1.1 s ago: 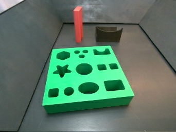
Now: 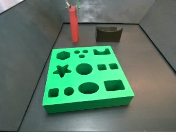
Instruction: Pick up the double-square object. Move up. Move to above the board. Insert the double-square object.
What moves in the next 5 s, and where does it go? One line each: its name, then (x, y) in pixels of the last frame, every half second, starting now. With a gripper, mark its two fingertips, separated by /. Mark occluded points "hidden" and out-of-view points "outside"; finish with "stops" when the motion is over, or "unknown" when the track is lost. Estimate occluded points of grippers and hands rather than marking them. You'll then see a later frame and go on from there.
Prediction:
red double-square peg: (74, 24) (73, 24) (73, 24) (73, 14) (80, 4) (81, 2) (82, 2) (84, 3) (90, 8) (94, 15) (98, 19)
gripper: (79, 15)/(71, 15) (78, 16)/(70, 16) (78, 14)/(70, 14) (78, 3)/(70, 3) outside outside outside outside outside outside outside

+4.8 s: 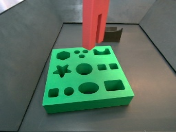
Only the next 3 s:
red double-square peg: (96, 17) (100, 21) (111, 27) (115, 36) (117, 44) (115, 48) (114, 52)
gripper: outside outside (124, 9)/(114, 4) (125, 26)/(120, 20) (125, 36)/(120, 30) (120, 36)/(115, 29) (121, 46)/(116, 39)

